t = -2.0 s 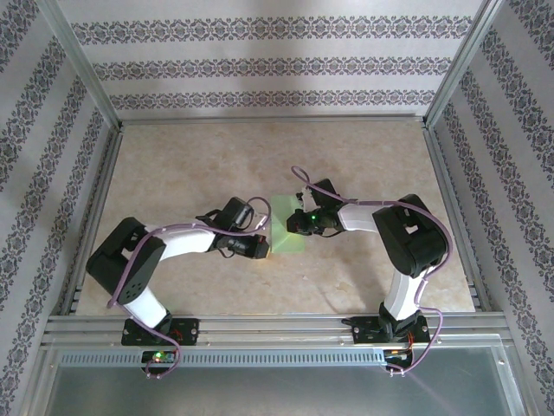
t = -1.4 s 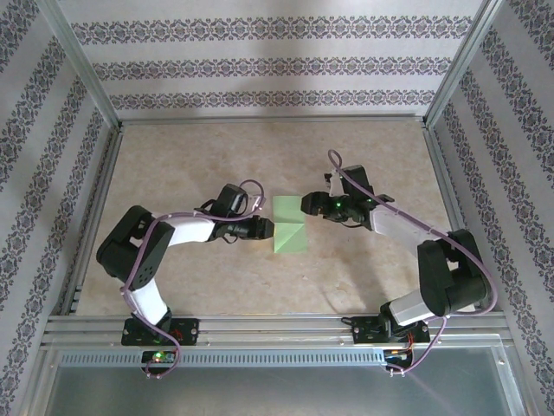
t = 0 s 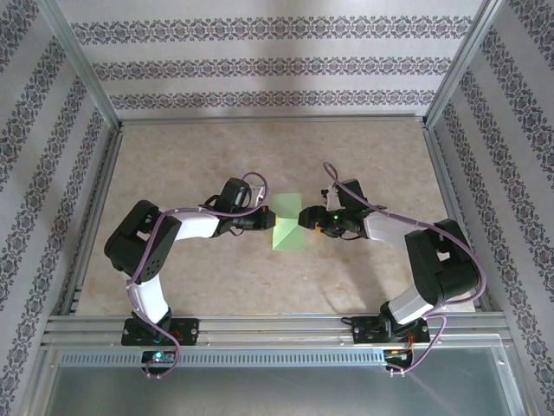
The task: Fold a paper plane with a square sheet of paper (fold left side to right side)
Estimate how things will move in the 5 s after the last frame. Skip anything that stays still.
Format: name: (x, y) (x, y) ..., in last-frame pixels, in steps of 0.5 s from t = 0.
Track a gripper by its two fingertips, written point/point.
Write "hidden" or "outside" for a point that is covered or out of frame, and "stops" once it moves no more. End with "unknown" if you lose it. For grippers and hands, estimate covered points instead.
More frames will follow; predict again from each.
light green paper: (288, 222) (286, 220) (285, 220) (283, 219) (286, 207) (293, 172) (291, 135) (276, 140) (269, 150) (263, 159) (251, 195)
robot's left gripper: (277, 222)/(277, 222) (274, 220)/(274, 220) (273, 220)/(273, 220) (271, 222)/(272, 222) (264, 219)/(273, 219) (226, 172)/(243, 167) (253, 150)/(259, 145) (271, 154)/(273, 151) (271, 151)/(271, 151) (259, 163)/(259, 163) (247, 200)/(248, 200)
robot's right gripper: (299, 222)/(313, 228) (287, 219)/(300, 224) (282, 215)/(290, 219) (281, 214)/(288, 217) (285, 214)/(285, 215) (305, 164)/(305, 164) (297, 137)/(298, 137) (285, 140)/(286, 140) (291, 136)/(294, 137) (335, 153)/(346, 156) (368, 169)/(400, 178)

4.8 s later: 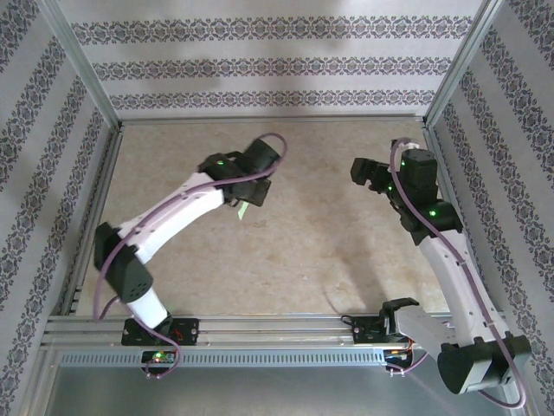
light green paper: (251, 188) (251, 205) (261, 218) (267, 217) stops
robot's left gripper: (252, 189)/(252, 189) (249, 203)/(250, 203) (265, 219)/(265, 219) (273, 219)/(286, 221) (256, 200)/(271, 194) (232, 211)/(242, 202) (233, 217)/(241, 210) (238, 218)/(245, 212) (246, 225)/(251, 221) (250, 227)/(254, 224) (253, 226)/(256, 223)
robot's right gripper: (358, 163)/(389, 170) (381, 176)/(409, 191) (381, 175)/(408, 192) (367, 177)/(392, 190) (343, 188)/(358, 197) (285, 213)/(290, 214) (282, 221)/(282, 222) stops

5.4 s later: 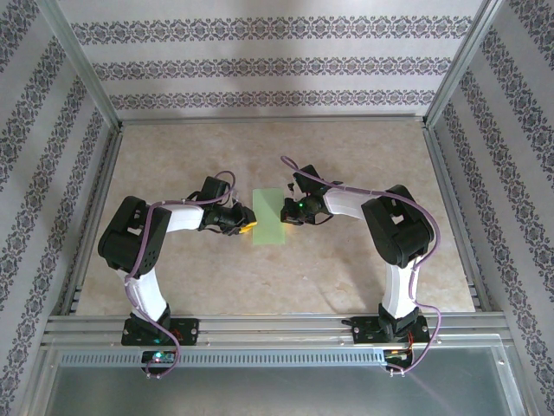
robot's right gripper: (283, 221)/(283, 221) (283, 221)/(283, 221) (281, 214)/(290, 213) (270, 265)/(277, 253) (257, 253)/(262, 243) (255, 242)/(255, 242) (263, 243)/(264, 243) (278, 224)/(281, 222) (288, 223)/(288, 223) stops

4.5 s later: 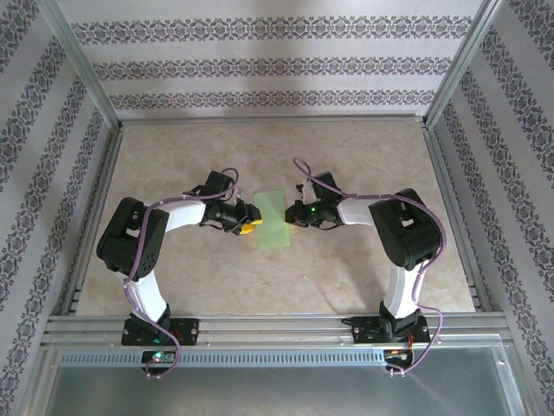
robot's left gripper: (254, 228)/(262, 222) (255, 230)/(262, 225) (255, 231)/(262, 226) (256, 230)/(262, 226) (262, 227)/(263, 227) (266, 227)/(266, 227) (267, 226)/(267, 226) (267, 226)/(267, 226) (263, 229)/(268, 225) (251, 203)/(256, 199) (273, 208)/(275, 207)
robot's right gripper: (285, 220)/(285, 220) (284, 224)/(284, 224) (284, 224)/(284, 224) (284, 224)/(284, 224) (285, 219)/(289, 220) (272, 248)/(282, 235) (267, 257)/(275, 241) (261, 244)/(265, 236) (265, 239)/(266, 238) (269, 236)/(270, 236) (265, 246)/(266, 246)

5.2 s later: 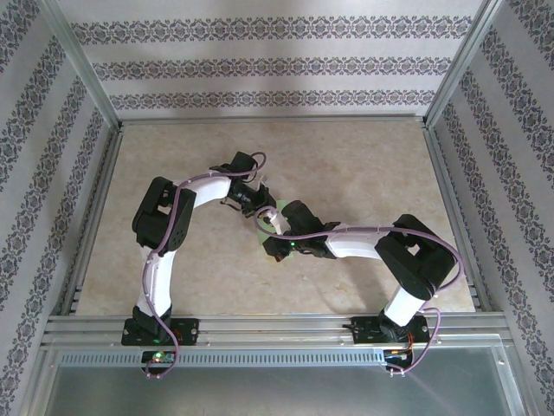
robot's left gripper: (274, 215)/(276, 214) (272, 220)/(273, 219) (272, 220)/(273, 219) (272, 220)/(273, 219) (272, 220)/(273, 219) (272, 220)/(273, 219) (271, 219)/(277, 217) (257, 200)/(262, 198) (265, 232)/(266, 231) (272, 228)/(273, 227) (270, 231)/(272, 231)
robot's right gripper: (264, 247)/(264, 247) (269, 240)/(269, 240) (278, 233)/(279, 233) stops

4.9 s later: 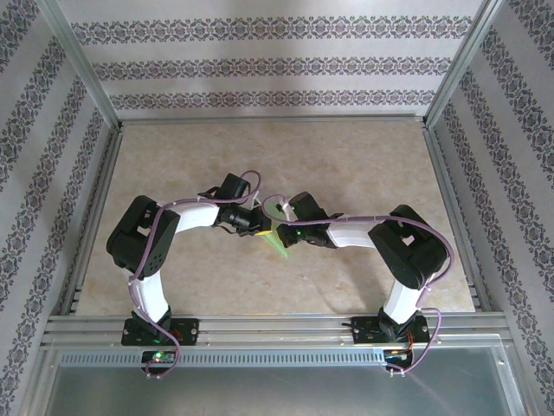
robot's right gripper: (280, 232)/(280, 232) (280, 232)/(280, 232) (280, 232)/(280, 232) (280, 232)/(280, 231) (286, 219)/(292, 217) (281, 239)/(281, 239) (278, 248)/(278, 248) (281, 251)/(282, 251) stops

